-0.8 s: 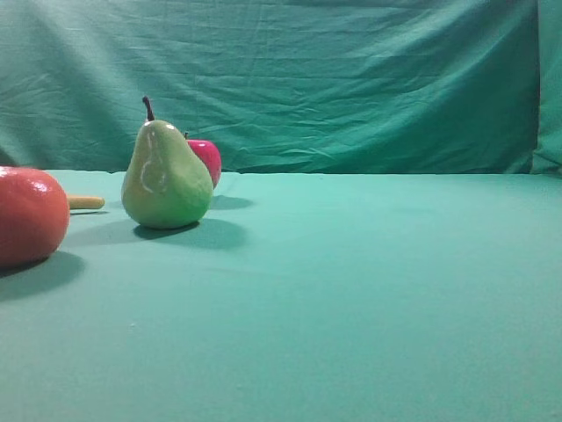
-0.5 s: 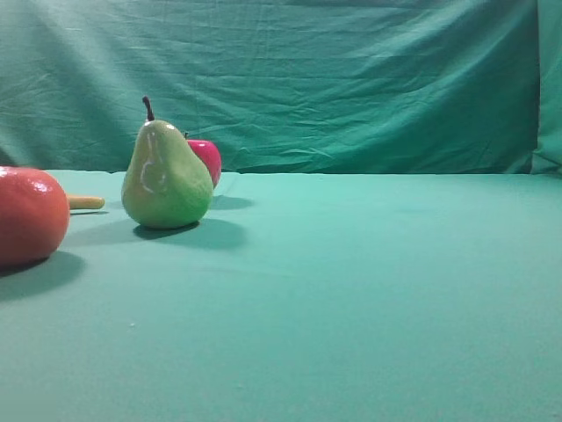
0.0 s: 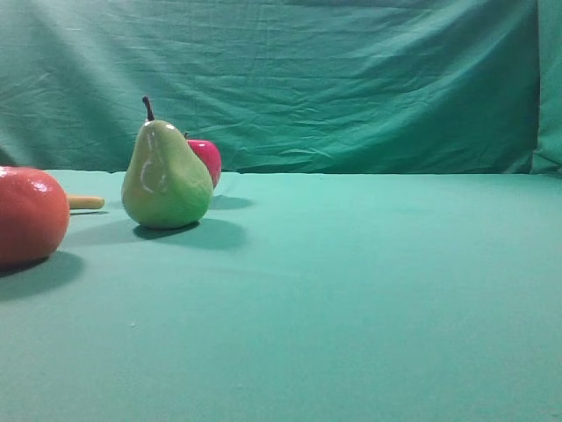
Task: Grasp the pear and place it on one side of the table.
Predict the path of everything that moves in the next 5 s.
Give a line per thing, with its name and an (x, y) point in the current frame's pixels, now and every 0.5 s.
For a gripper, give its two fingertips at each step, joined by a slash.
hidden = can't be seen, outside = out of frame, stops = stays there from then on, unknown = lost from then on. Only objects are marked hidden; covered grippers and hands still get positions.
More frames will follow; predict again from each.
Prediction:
green pear: (167, 178) (167, 178) (167, 178) (167, 178) (167, 178) (167, 178) (201, 177) (338, 173) (476, 168) (518, 181) (514, 188)
black robot gripper: outside outside outside outside outside (129, 139)/(230, 124) (148, 205)/(242, 178) (289, 200)/(380, 178) (431, 195)/(517, 178) (469, 212)/(560, 189) (472, 130)/(560, 112)

